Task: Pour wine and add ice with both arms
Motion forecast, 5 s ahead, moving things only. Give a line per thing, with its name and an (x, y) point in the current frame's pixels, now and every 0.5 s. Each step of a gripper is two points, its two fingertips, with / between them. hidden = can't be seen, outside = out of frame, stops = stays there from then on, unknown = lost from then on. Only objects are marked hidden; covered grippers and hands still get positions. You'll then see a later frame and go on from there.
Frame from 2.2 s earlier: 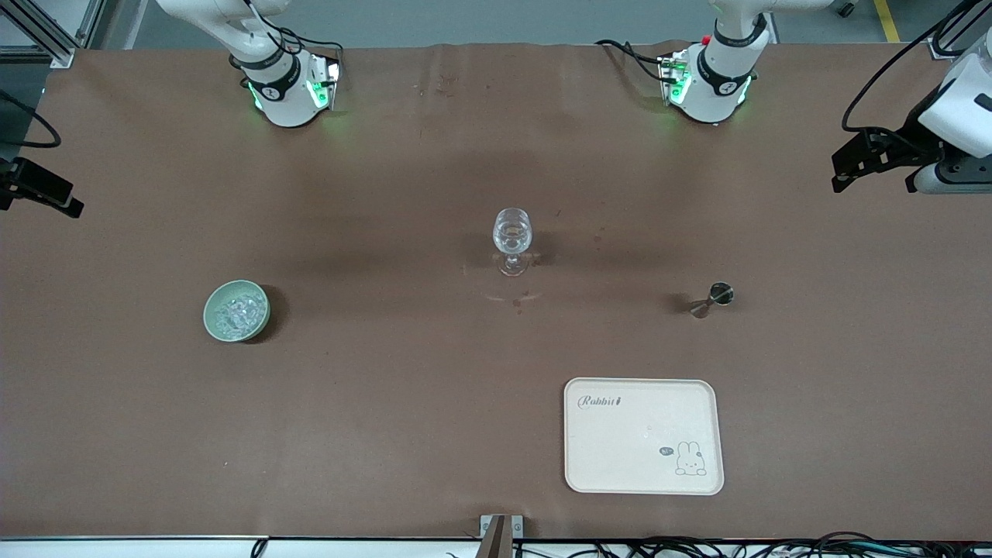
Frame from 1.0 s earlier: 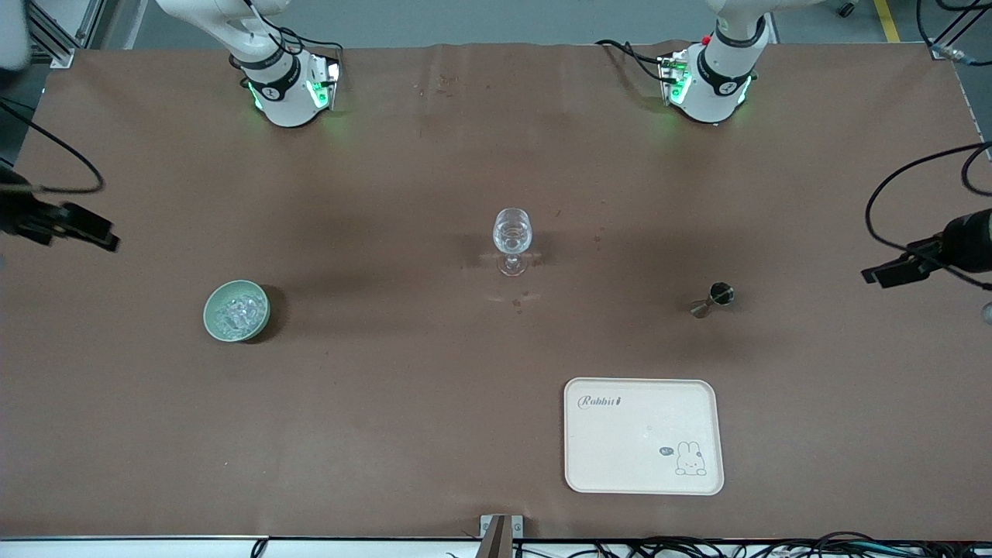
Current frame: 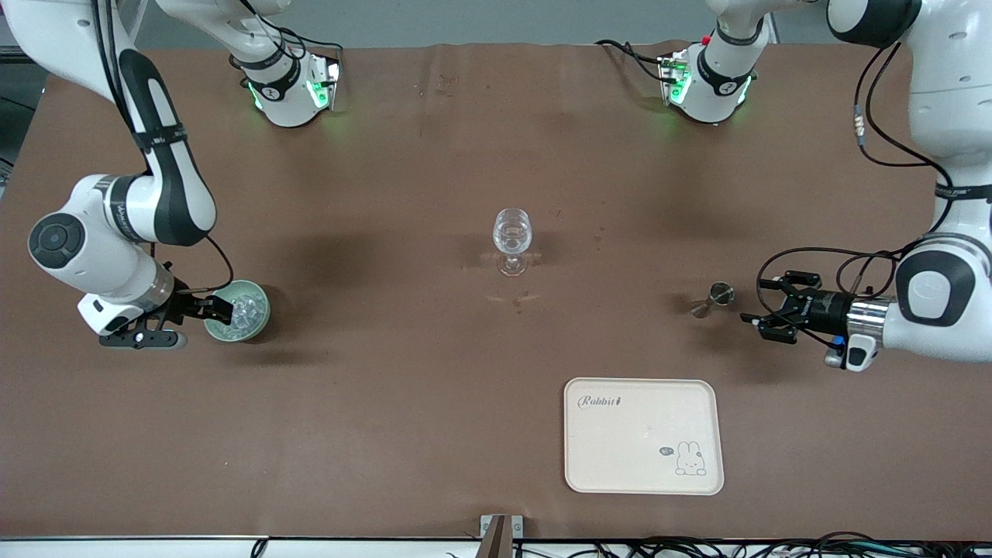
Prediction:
small metal jigger: (715, 299) (715, 299) (715, 299) (715, 299) (715, 299) (715, 299) (713, 299) (698, 298) (666, 293) (612, 265) (563, 231)
robot's left gripper: (741, 316)/(756, 284) (727, 318)/(739, 288) (716, 320)/(724, 291) (710, 318)/(718, 291) (705, 315)/(713, 291) (701, 312)/(708, 291) (699, 307)/(704, 292) (693, 305)/(696, 296) (652, 300)/(656, 291) (605, 276)/(610, 266) (554, 243)/(560, 234)
robot's right gripper: (185, 324)/(230, 322) (208, 319)/(248, 317) (219, 317)/(252, 314) (225, 315)/(250, 313) (227, 314)/(249, 313) (236, 313)/(248, 312) (233, 310)/(245, 309) (196, 305)/(209, 305) (128, 290)/(143, 291) (63, 227)/(80, 228) (58, 218)/(76, 218)

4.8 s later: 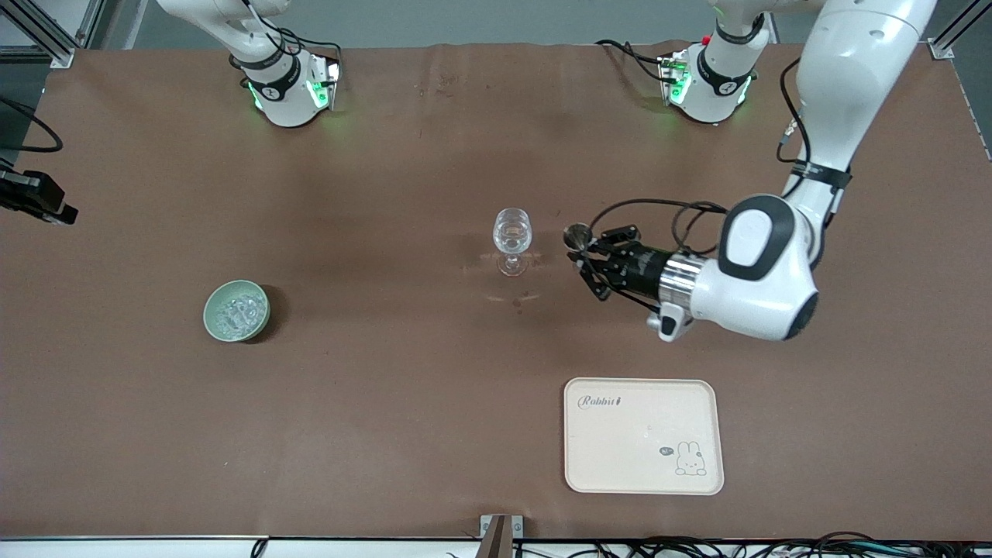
small metal jigger: (577, 240) (545, 219) (532, 211) (524, 212) (522, 214) (534, 230) (601, 310) (657, 377) (668, 396) (668, 403) (668, 411)
robot's left gripper: (570, 254)/(575, 245) (547, 236)/(553, 226) (543, 230)/(548, 220) (541, 229)/(545, 220) (539, 230)/(544, 220) (534, 242)/(539, 232) (598, 323)/(599, 311) (653, 394)/(651, 383) (659, 416)/(656, 405) (658, 422)/(654, 412) (661, 429)/(651, 403)
robot's right gripper: (55, 216)/(73, 217) (60, 219)/(78, 219) (57, 219)/(75, 220) (52, 220)/(70, 221) (56, 221)/(74, 222) (54, 221)/(72, 222) (54, 223)/(71, 224) (77, 227)/(95, 227) (204, 228)/(221, 227) (351, 223)/(367, 223) (460, 221)/(474, 222)

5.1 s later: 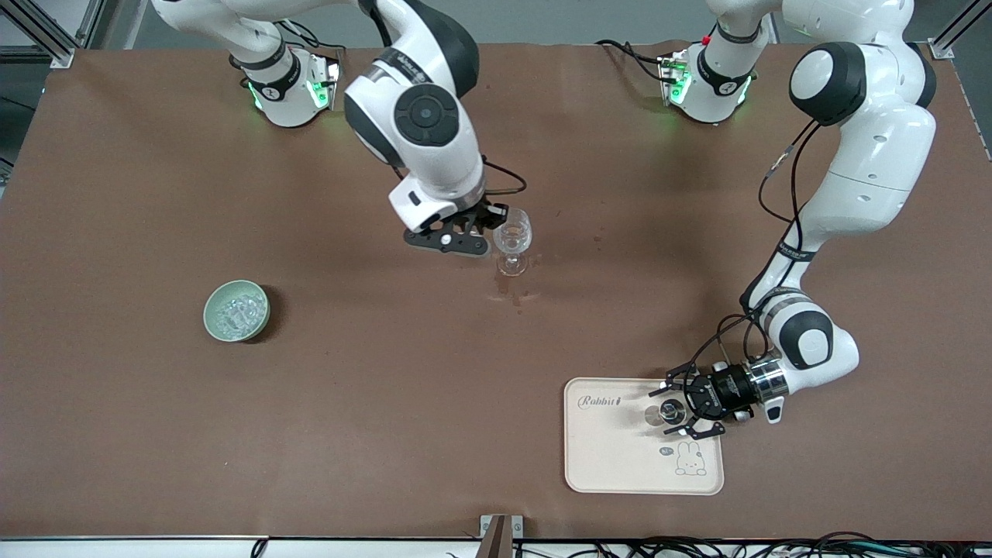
robot's left gripper: (665, 432)/(651, 400) (693, 439)/(678, 395) (712, 407)/(715, 366) (734, 362)/(765, 334) (769, 309)/(826, 297) (803, 233)/(871, 231) (810, 189)/(876, 189) (825, 172)/(893, 171) (831, 173)/(900, 172) stops
robot's right gripper: (473, 219)/(487, 220) (499, 203)/(514, 205) (506, 208)/(520, 209) (505, 213)/(519, 214) (505, 213)/(519, 214) (506, 212)/(520, 214) (499, 211)/(528, 214) (458, 229)/(509, 238) (269, 293)/(323, 318) (129, 276)/(190, 298) (10, 198)/(78, 212)

